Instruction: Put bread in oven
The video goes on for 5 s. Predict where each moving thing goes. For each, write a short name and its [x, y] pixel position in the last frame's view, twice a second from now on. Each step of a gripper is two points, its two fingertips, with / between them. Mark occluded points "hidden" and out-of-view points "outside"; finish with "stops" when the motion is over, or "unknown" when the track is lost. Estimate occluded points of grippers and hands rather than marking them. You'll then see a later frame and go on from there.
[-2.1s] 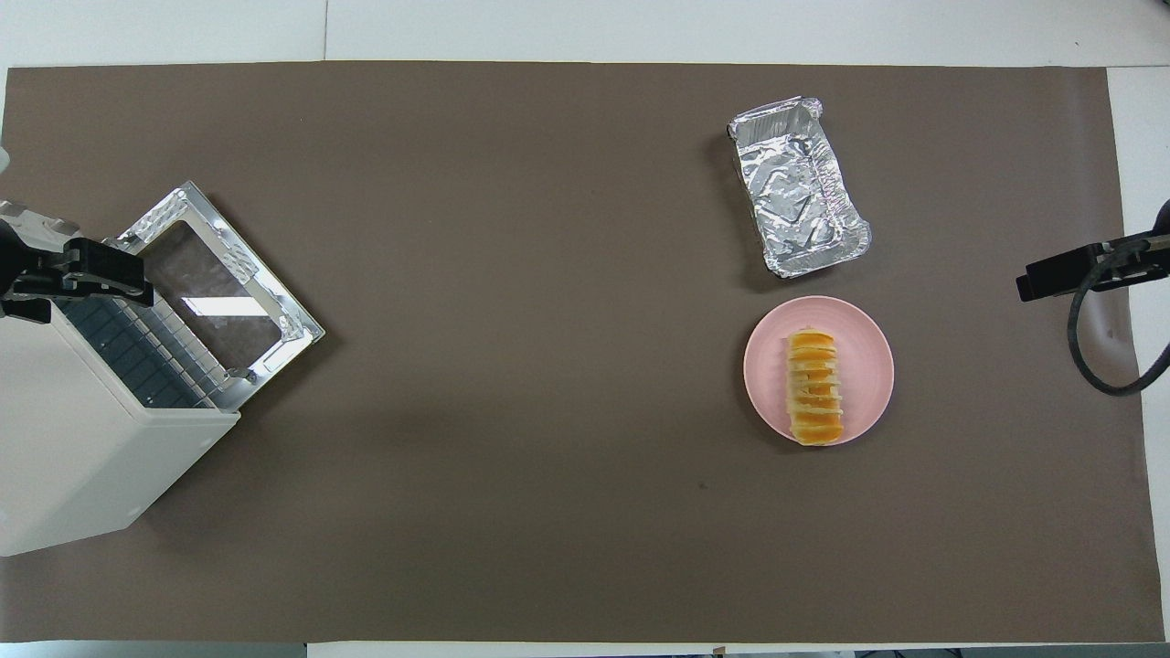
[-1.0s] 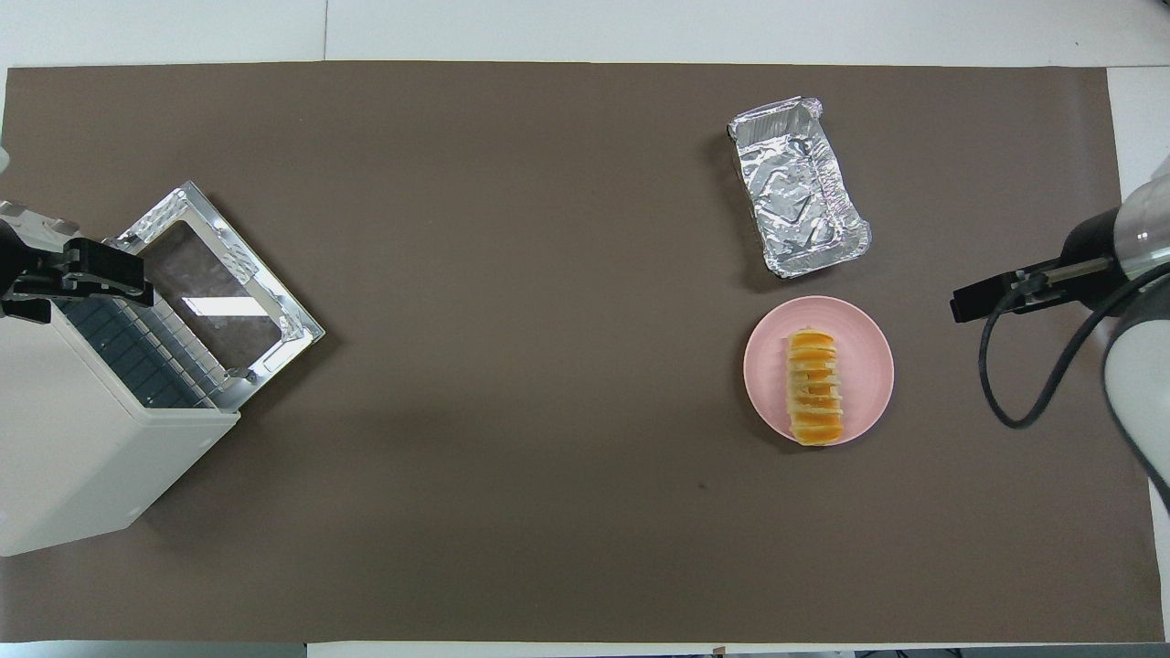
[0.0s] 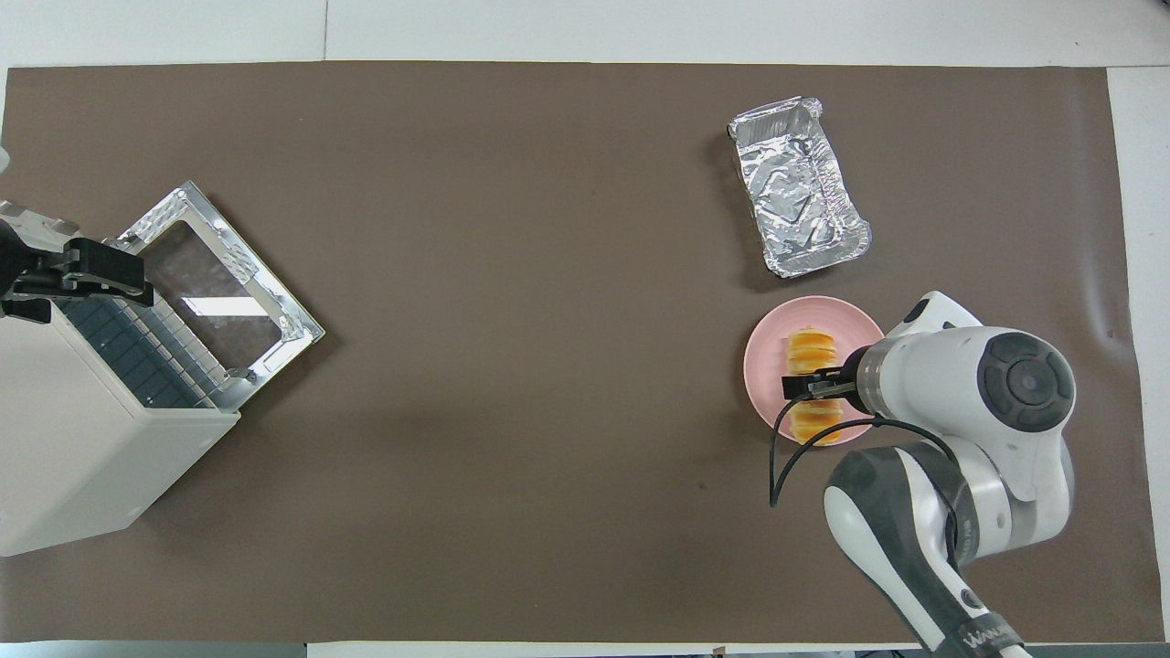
golden bread loaf: [814, 386] [814, 386] [814, 386] [813, 385] [812, 382] [816, 342] [820, 266] [806, 194] [781, 187] stops
robot's right gripper: [867, 372]/[799, 381] [847, 372]/[783, 381] [846, 369]/[782, 377] [837, 371]/[786, 376] [816, 370]/[802, 371] [819, 333]/[812, 334] [828, 242]/[820, 244] [804, 176]/[797, 178] [782, 175]/[776, 176] [792, 176]/[764, 184] [835, 168]/[774, 185]

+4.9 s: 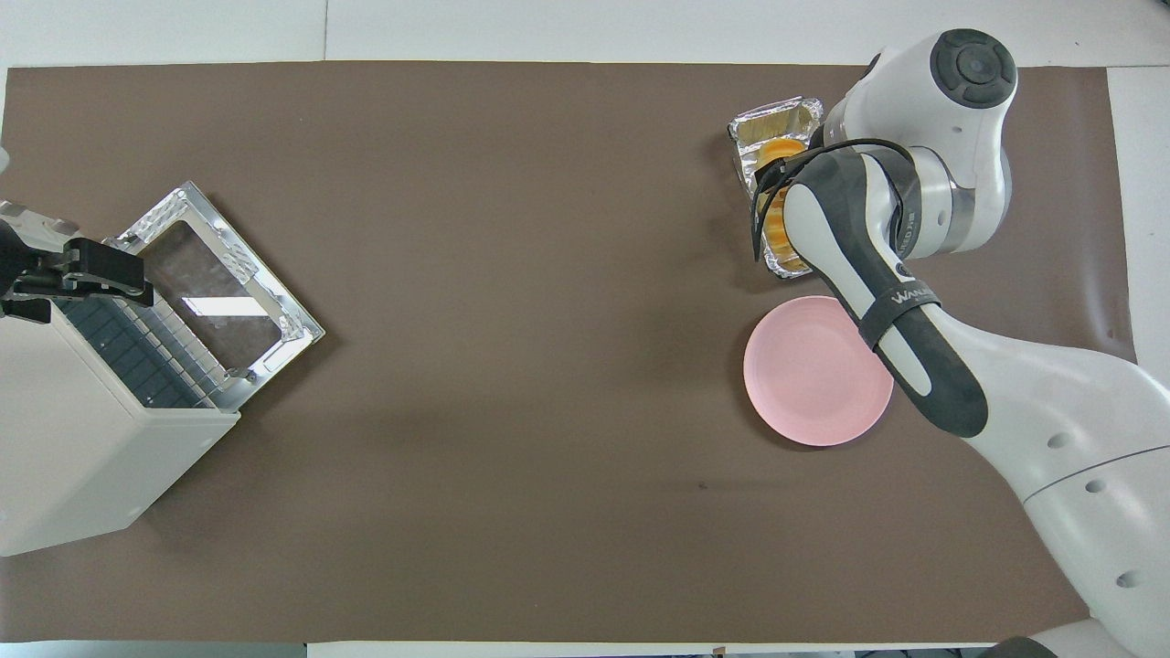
golden bread loaf: [784, 194] [784, 194] [786, 194] [789, 197] [772, 210] [686, 232] [556, 294] [521, 330] [524, 343] stops
aluminium foil tray: [797, 186] [797, 186] [799, 186] [799, 190] [775, 201] [685, 222] [554, 286] [522, 326] [526, 341] stops
robot's left gripper: [142, 293]/[44, 310] [142, 293]/[44, 310] [142, 293]/[44, 310] [142, 293]/[44, 310] [142, 293]/[44, 310] [142, 293]/[44, 310] [142, 293]/[44, 310] [142, 293]/[44, 310] [142, 293]/[44, 310] [167, 291]/[69, 304] [299, 275]/[207, 286]
robot's right gripper: [830, 168]/[769, 185] [870, 156]/[810, 179] [859, 171]/[816, 189] [832, 181]/[831, 181] [828, 185]/[827, 185] [730, 213]/[728, 214] [606, 287]/[605, 287] [574, 325]/[573, 325] [574, 339]/[565, 339] [630, 330]/[569, 325] [767, 259]/[695, 260]

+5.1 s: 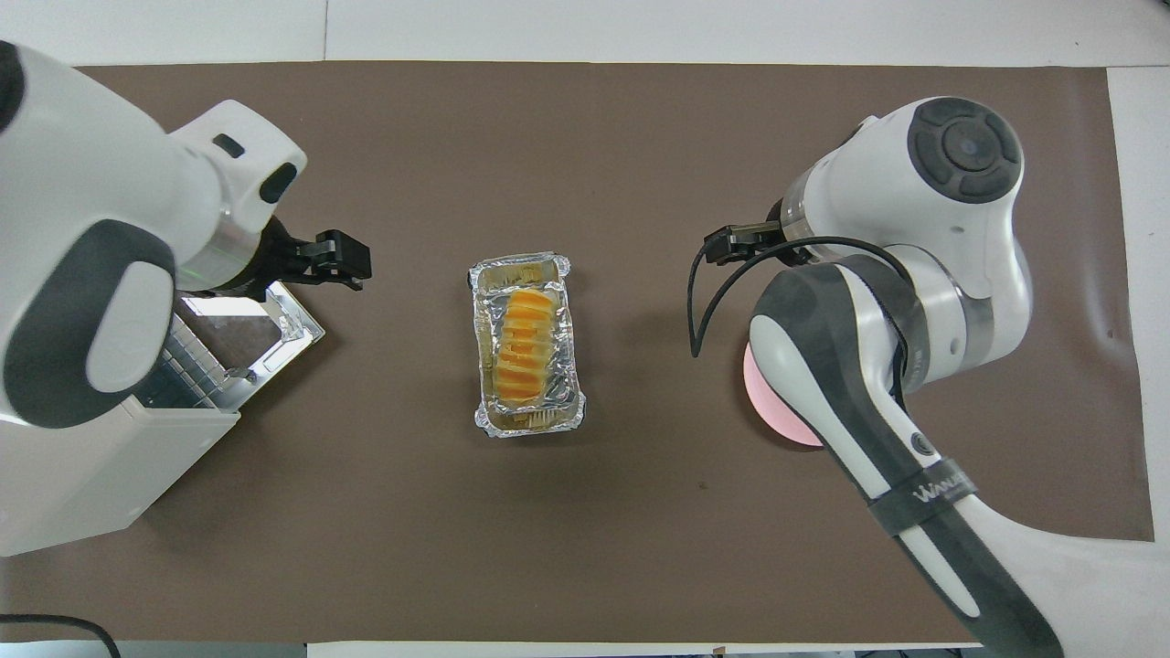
golden bread loaf: [525, 345] [525, 345] [525, 345] [525, 345] [525, 345] [526, 345] [498, 330] [388, 287] [274, 269] [196, 282] [155, 290]
aluminium foil tray: [526, 344] [526, 344] [526, 344] [526, 344] [526, 344] [527, 344] [499, 330] [387, 287] [275, 269] [195, 281] [151, 287]
robot's left gripper: [350, 277]/[261, 289] [515, 284]/[441, 299] [589, 325]/[519, 339] [615, 343]/[550, 353] [609, 342]/[553, 348] [591, 347]/[566, 350] [550, 334]/[549, 334] [409, 261]/[408, 261] [283, 241]/[282, 242] [239, 249]/[238, 249] [199, 255]/[198, 256]
robot's right gripper: [795, 251]/[721, 256] [905, 221]/[830, 239] [1000, 234]/[920, 257] [1080, 269]/[991, 291] [1117, 262]/[1021, 287] [1109, 265]/[1013, 286] [1105, 264]/[1010, 286] [1103, 266]/[1007, 288] [1111, 274]/[1013, 297] [1111, 282]/[1014, 304] [1110, 283]/[1014, 305]

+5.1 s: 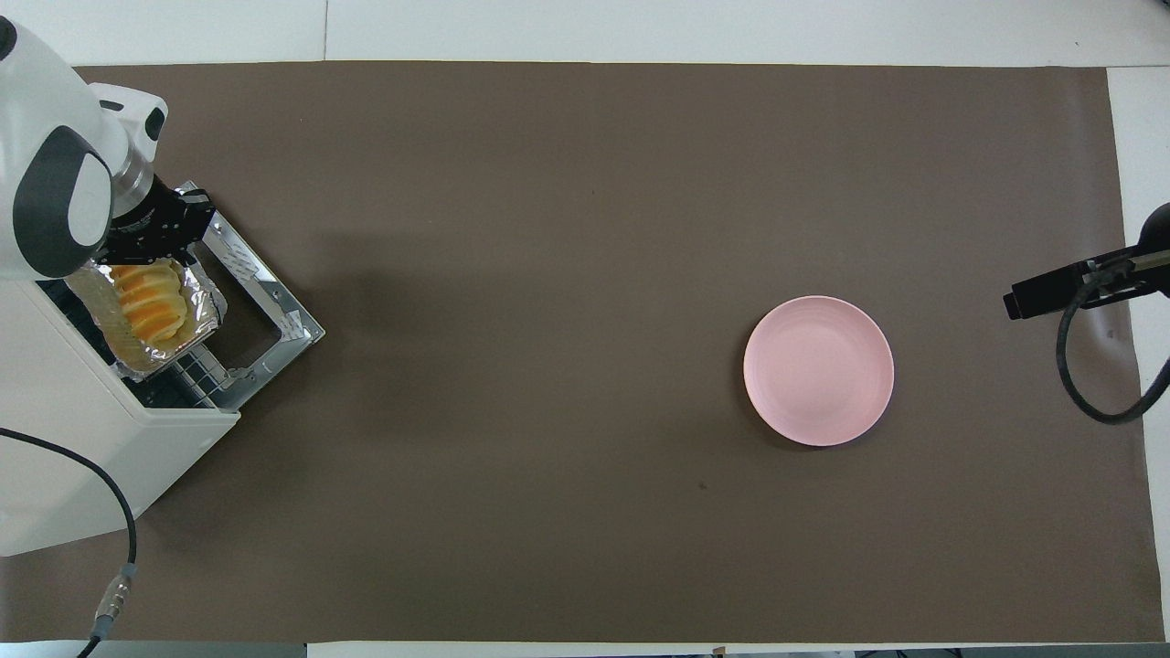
golden bread loaf: [146, 292] [115, 296] [112, 308] [138, 319] [133, 328] [120, 332] stops
aluminium foil tray: [141, 289] [112, 292] [108, 300] [135, 313] [130, 320] [115, 323] stops
robot's left gripper: [186, 256]/[185, 257] [153, 260]/[151, 261] [152, 278]/[151, 278] [183, 283]/[182, 284] [164, 290]/[163, 290] [151, 299]/[149, 300] [157, 298]/[137, 309] [179, 269]/[107, 309] [142, 244]/[64, 287] [68, 222]/outside [6, 235]/outside

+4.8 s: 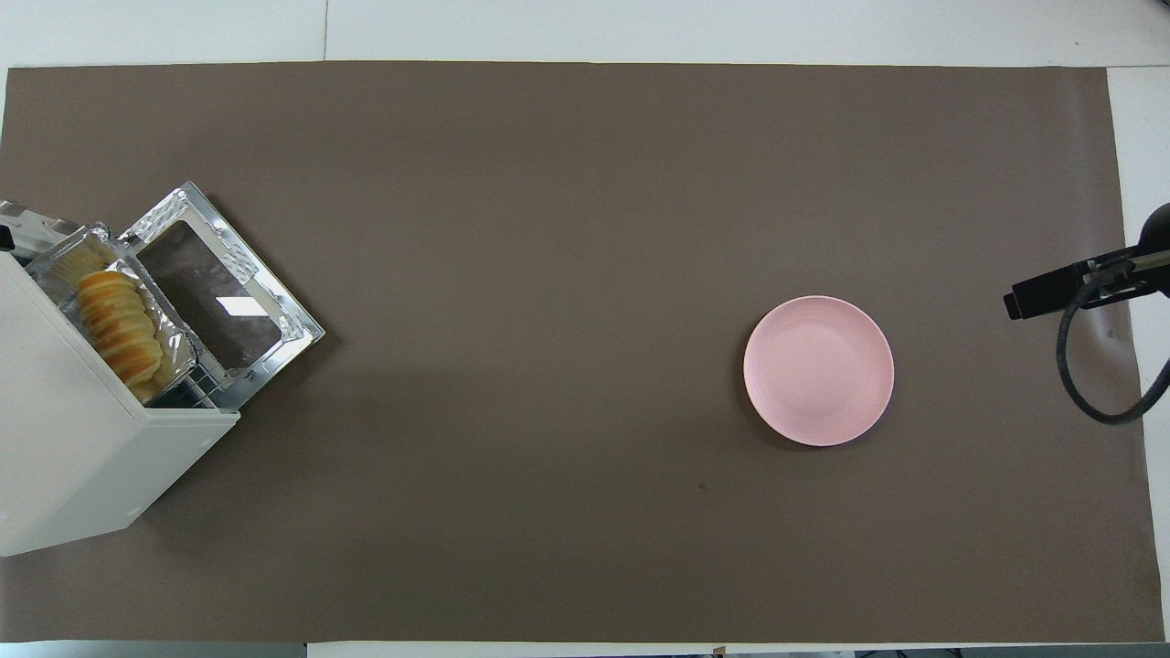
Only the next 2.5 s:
robot's left gripper: [0, 236]/outside [38, 234]/outside [86, 261]/outside [115, 286]/[11, 304] [152, 292]/[51, 304] [156, 285]/[55, 295]

